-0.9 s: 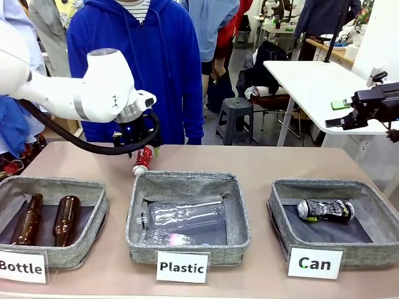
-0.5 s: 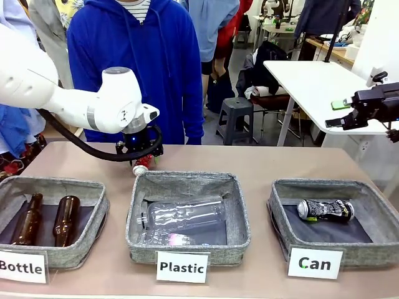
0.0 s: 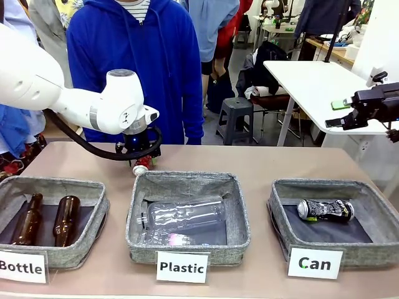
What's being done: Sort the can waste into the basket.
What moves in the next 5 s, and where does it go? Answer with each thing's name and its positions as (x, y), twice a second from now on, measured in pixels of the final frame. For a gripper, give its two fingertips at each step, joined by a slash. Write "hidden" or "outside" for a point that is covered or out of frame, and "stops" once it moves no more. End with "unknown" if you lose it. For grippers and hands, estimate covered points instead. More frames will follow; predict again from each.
red crushed can: (143, 160) (142, 159) (143, 153) (146, 138) (118, 164) (121, 165) (214, 165) (317, 177) (338, 186) (326, 233) (334, 236)
robot's left gripper: (146, 167)/(138, 168) (142, 166)/(141, 167) (145, 162)/(139, 163) (164, 129)/(156, 130) (133, 168)/(130, 165) (118, 181)/(117, 176) (206, 166)/(204, 160) (324, 190)/(321, 182) (342, 203)/(337, 192) (347, 202)/(335, 179) (338, 197)/(327, 173)
robot's right gripper: (325, 124)/(331, 107) (325, 124)/(331, 107) (325, 124)/(331, 107) (325, 124)/(331, 106) (325, 124)/(331, 107) (326, 125)/(331, 107) outside outside stops

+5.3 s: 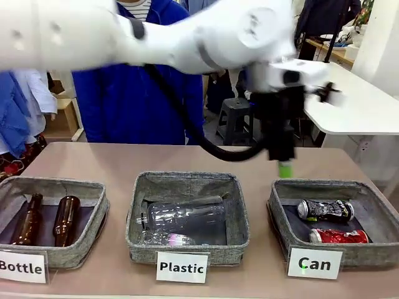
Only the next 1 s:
robot's left gripper: (288, 177)/(278, 161) (153, 118)/(150, 123) (50, 130)/(55, 153)
robot's right gripper: outside (312, 125)/(312, 106) (293, 128)/(295, 104)

